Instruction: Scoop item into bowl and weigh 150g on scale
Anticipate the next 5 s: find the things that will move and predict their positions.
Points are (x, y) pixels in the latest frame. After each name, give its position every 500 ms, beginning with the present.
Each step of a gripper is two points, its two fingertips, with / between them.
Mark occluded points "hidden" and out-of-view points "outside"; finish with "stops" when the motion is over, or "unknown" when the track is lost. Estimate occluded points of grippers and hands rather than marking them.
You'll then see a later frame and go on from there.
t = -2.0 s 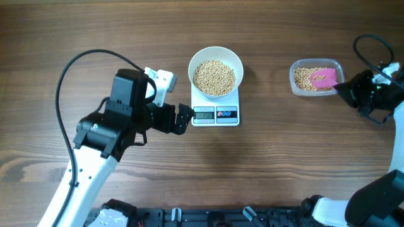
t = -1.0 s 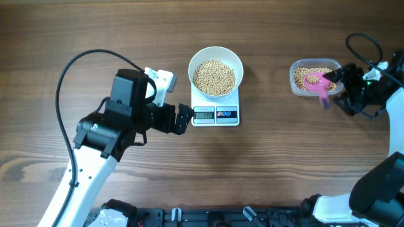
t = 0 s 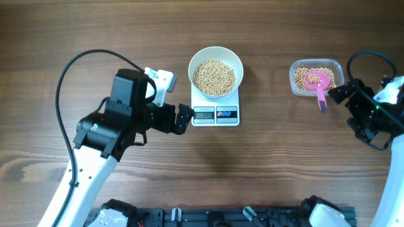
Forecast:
robot's right gripper: (330, 92)/(348, 120) (342, 76)/(362, 102) (350, 71)/(372, 97) (351, 76)/(373, 102) (346, 78)/(363, 106) (357, 73)/(350, 110) (355, 78)/(347, 114) (339, 75)/(341, 109) (320, 89)/(327, 120) (328, 96)/(340, 124) (333, 91)/(351, 119)

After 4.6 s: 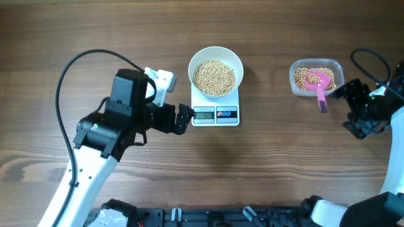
robot's right gripper: (330, 96)/(344, 123) (333, 92)/(351, 119) (338, 95)/(359, 122) (338, 108)/(357, 138) (337, 105)/(359, 133) (326, 104)/(366, 110) (314, 112)/(352, 113) (307, 115)/(345, 114) stops

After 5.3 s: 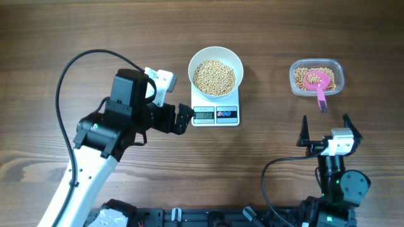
robot's left gripper: (163, 102)/(193, 112) (163, 102)/(193, 112) (163, 102)/(193, 112) (163, 102)/(193, 112) (162, 106)/(192, 116) (157, 119)/(187, 129) (145, 122)/(176, 142) (134, 118)/(167, 135) (122, 121)/(157, 134) (117, 117)/(153, 129) (116, 112)/(152, 123)

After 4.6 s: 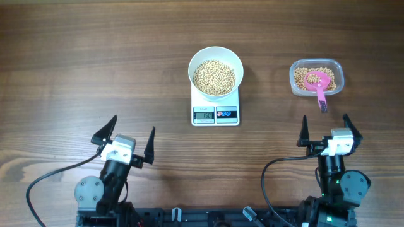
robot's left gripper: (117, 116)/(153, 127) (116, 111)/(153, 122) (121, 114)/(155, 125) (121, 116)/(155, 126) (118, 118)/(151, 124) (113, 119)/(146, 122) stops

